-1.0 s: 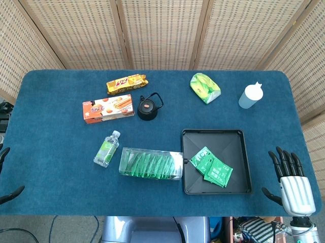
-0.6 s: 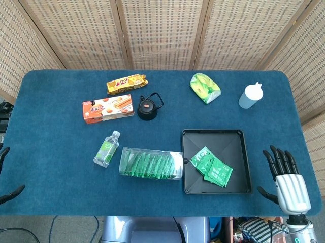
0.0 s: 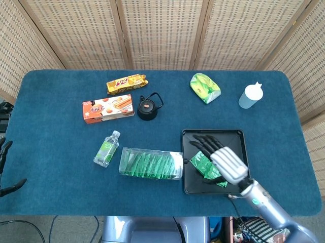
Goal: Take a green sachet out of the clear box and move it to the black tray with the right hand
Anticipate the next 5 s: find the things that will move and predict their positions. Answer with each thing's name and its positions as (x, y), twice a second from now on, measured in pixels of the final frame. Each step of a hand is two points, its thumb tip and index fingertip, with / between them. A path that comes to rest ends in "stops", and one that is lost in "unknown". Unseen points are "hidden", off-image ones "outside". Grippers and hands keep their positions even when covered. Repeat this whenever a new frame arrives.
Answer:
clear plastic box with lid: (151, 164) (151, 164) (151, 164) (150, 162) (150, 160) (150, 154) (151, 150) stops
right robot hand: (203, 181)/(190, 142) (175, 179)/(155, 147) (163, 179)/(144, 149) (159, 171)/(147, 151) (160, 156)/(151, 140) (169, 140)/(164, 128) (173, 139)/(165, 113) (172, 155)/(158, 131) (172, 168)/(158, 152) (175, 168)/(162, 154) (177, 167)/(164, 155)

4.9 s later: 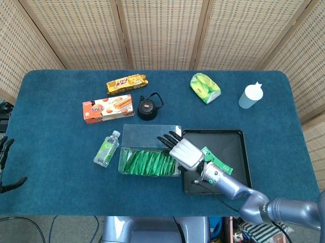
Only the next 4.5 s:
green sachet: (173, 164) (171, 164) (170, 164) (170, 163) (170, 163) (170, 162) (169, 154) (179, 148) (203, 148) (196, 144)
green sachet: (220, 172) (220, 172) (220, 172) (220, 172) (220, 172) (220, 172) (220, 172) (220, 172) (222, 173) (228, 177)
right robot hand: (178, 168)/(164, 154) (173, 166)/(164, 157) (171, 165)/(162, 157) (172, 164)/(164, 157) (172, 163)/(164, 157) (171, 161)/(164, 155) (172, 152)/(167, 147) (185, 147)/(181, 140) (216, 151)/(209, 140) (229, 159)/(210, 129)

